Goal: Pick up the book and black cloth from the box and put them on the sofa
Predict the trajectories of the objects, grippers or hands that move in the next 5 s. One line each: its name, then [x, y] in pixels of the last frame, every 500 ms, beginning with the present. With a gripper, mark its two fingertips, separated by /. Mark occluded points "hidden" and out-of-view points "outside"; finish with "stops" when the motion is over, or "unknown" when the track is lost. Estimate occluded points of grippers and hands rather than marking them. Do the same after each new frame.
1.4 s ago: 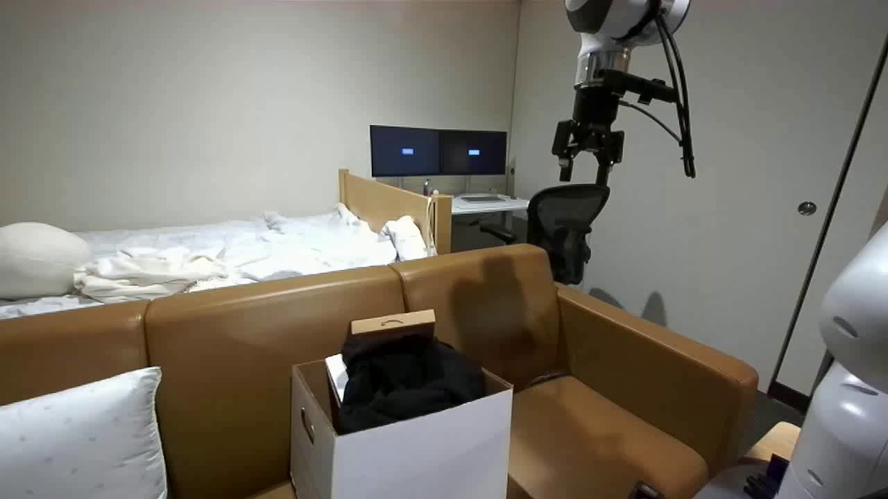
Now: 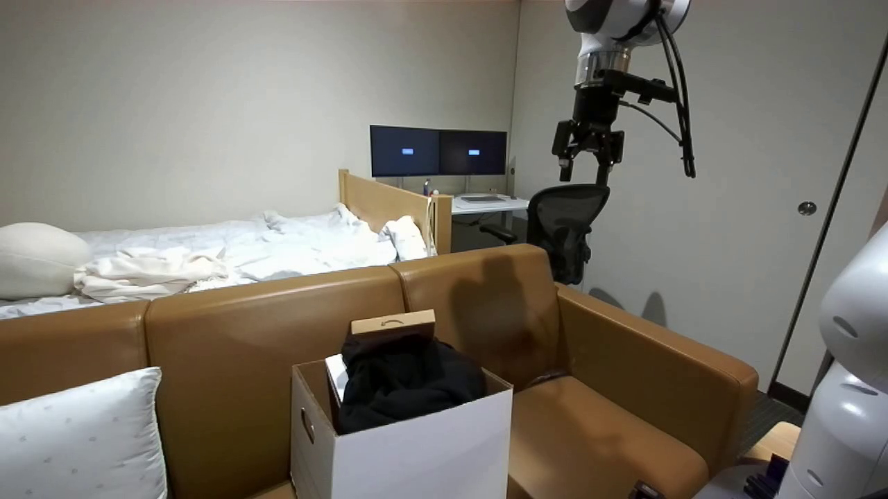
gripper: [601, 186]/[567, 182] [601, 186]/[567, 182] [601, 186]/[567, 182] [553, 197]/[523, 202] [506, 226]/[481, 243] [489, 249]/[468, 272] [443, 311]/[436, 350] [435, 306]/[434, 346] [429, 292]/[436, 332] [372, 275]/[388, 314] [370, 303]/[386, 341]

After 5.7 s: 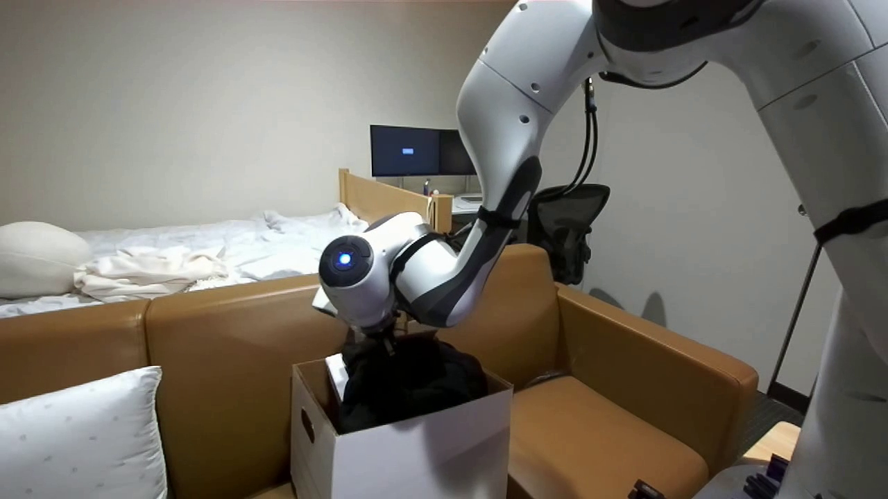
brown cardboard book: [394, 352] [404, 304] [414, 256] [447, 226] [526, 248] [567, 256] [576, 283] [578, 347] [579, 385] stops
gripper: [381, 326]/[390, 347] [384, 313]/[387, 322] [379, 258]/[377, 268] [437, 194]/[431, 200] [525, 217]/[519, 219] [577, 244]/[570, 244] [571, 172]/[552, 172] [514, 189]/[485, 189] [451, 262]/[421, 264] [387, 346]/[357, 368] [407, 332]/[397, 364]

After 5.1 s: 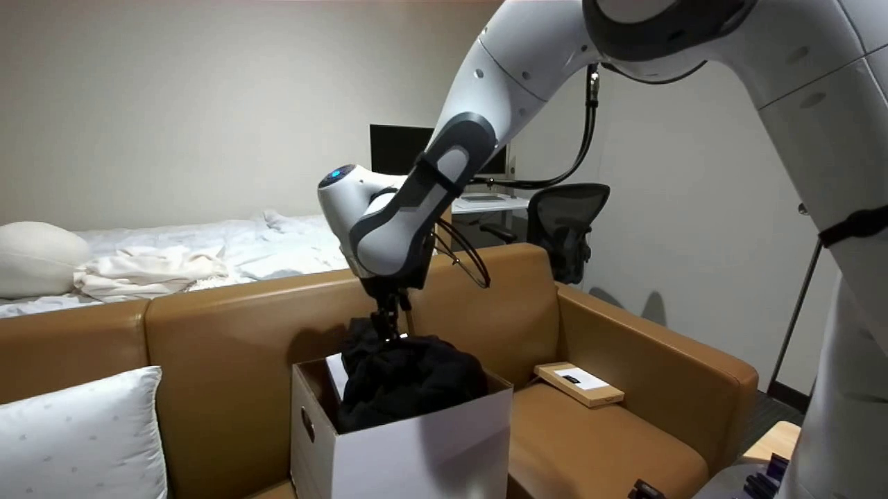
black cloth: [408, 383] [409, 384] [409, 385] [409, 385] [405, 378] [395, 355] [383, 314] [379, 282] [378, 235] [454, 201] [567, 169]
gripper: [407, 311]/[398, 343] [405, 340]/[391, 374] [409, 361]/[401, 388] [408, 371]/[405, 383] [399, 354]/[394, 363] [382, 276]/[376, 284] [371, 193]/[361, 199] [367, 164]/[357, 169] [390, 51]/[379, 53] outside outside

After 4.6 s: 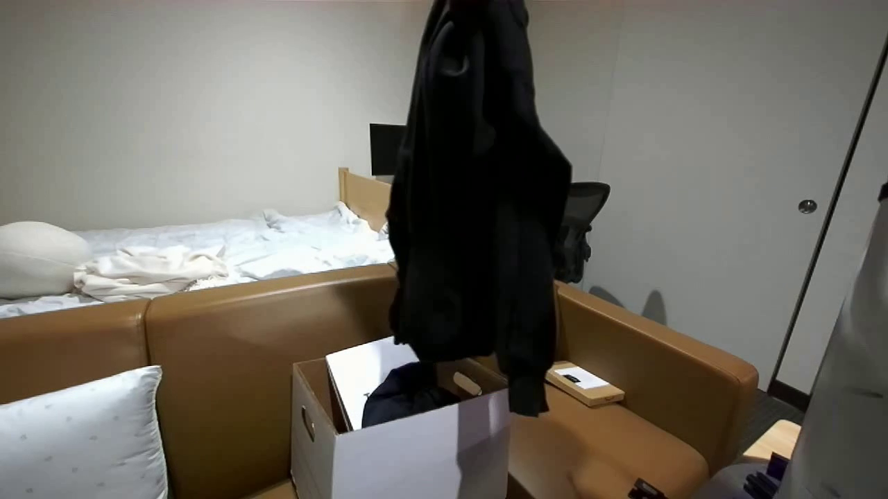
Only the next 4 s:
black cloth: [475, 197] [590, 162] [569, 256] [539, 359] [524, 408] stops
gripper: outside outside [571, 2]/outside outside outside outside [482, 23]/[451, 13] [454, 53]/[427, 54] [454, 54]/[427, 57]

